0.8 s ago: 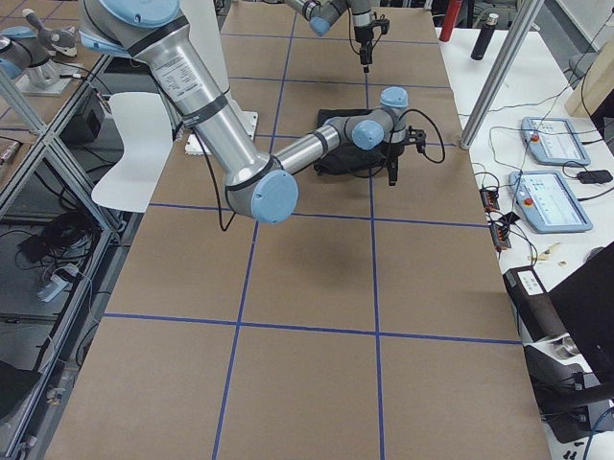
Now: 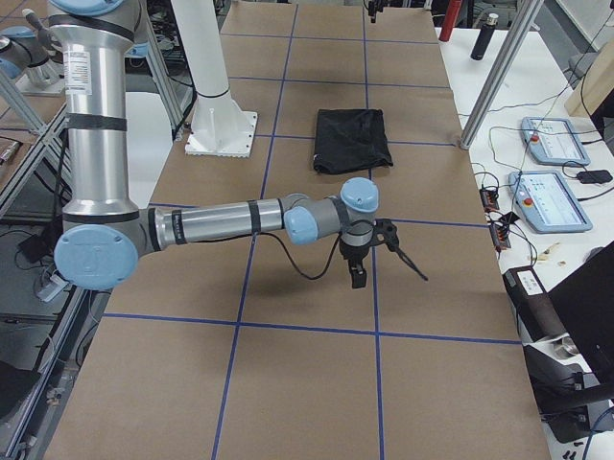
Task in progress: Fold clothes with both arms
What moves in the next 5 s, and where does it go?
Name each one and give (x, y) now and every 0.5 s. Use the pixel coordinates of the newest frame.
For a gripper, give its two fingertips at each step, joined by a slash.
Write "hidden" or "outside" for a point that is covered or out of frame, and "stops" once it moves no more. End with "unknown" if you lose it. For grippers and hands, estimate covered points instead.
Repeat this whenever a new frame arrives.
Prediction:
robot's left gripper: (381, 14)/(373, 24) outside/(366, 9) outside outside/(346, 3) outside/(338, 1) outside outside stops
robot's right gripper: (348, 258)/(356, 285) (320, 285)/(323, 317) (312, 286)/(313, 320) (311, 286)/(312, 320) (310, 287)/(310, 321) (308, 288)/(309, 322) (310, 287)/(309, 321) (310, 285)/(310, 319) stops

